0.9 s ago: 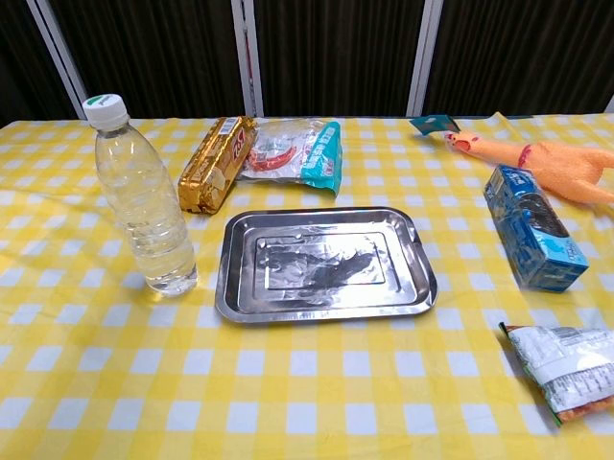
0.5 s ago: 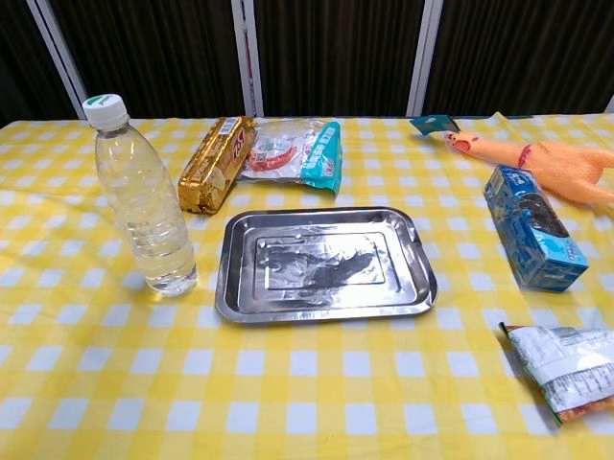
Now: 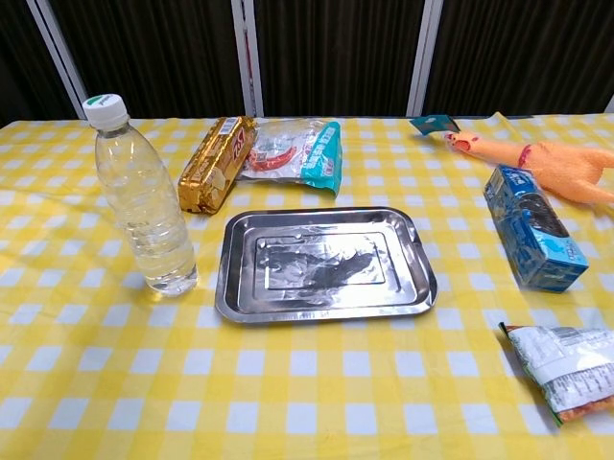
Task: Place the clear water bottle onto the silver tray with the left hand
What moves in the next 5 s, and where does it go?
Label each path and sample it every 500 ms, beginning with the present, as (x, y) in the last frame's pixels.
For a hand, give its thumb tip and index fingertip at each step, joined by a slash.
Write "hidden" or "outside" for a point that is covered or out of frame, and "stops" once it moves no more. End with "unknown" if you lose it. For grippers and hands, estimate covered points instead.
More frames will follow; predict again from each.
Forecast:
clear water bottle: (145, 203) (145, 203) (146, 203) (154, 203) (145, 195) (168, 159) (260, 132) (294, 56) (241, 85) (239, 26) (217, 74)
left robot hand: outside (23, 229)/(50, 141) (134, 241)/(146, 168) (174, 244)/(183, 200) (167, 231)/(176, 195) (194, 201)/(204, 165) (286, 171)/(291, 142) (323, 85)/(326, 55) (268, 127)/(270, 100) outside (228, 146)/(236, 127)

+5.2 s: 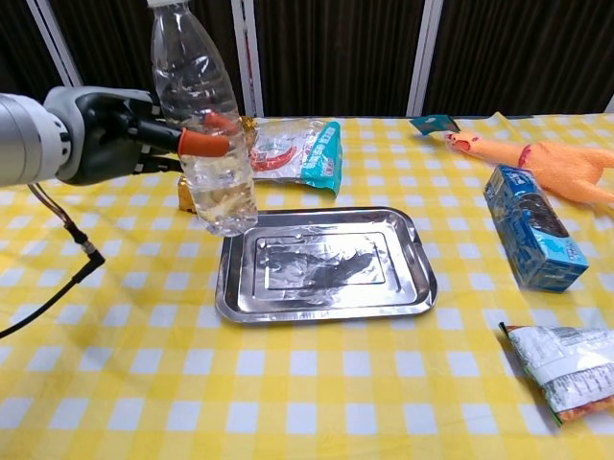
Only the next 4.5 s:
clear water bottle: (203, 121) (269, 118) (287, 118) (189, 103) (165, 99) (195, 113) (278, 151) (309, 181) (313, 194) (320, 195)
left robot hand: (228, 146)/(236, 127) (293, 144)/(297, 123) (314, 149)/(315, 123) (215, 133)/(226, 111) (194, 130)/(203, 105) (223, 148)/(231, 123) (304, 184)/(303, 158) (333, 206)/(325, 181) (340, 228)/(323, 178) (303, 235)/(296, 156)

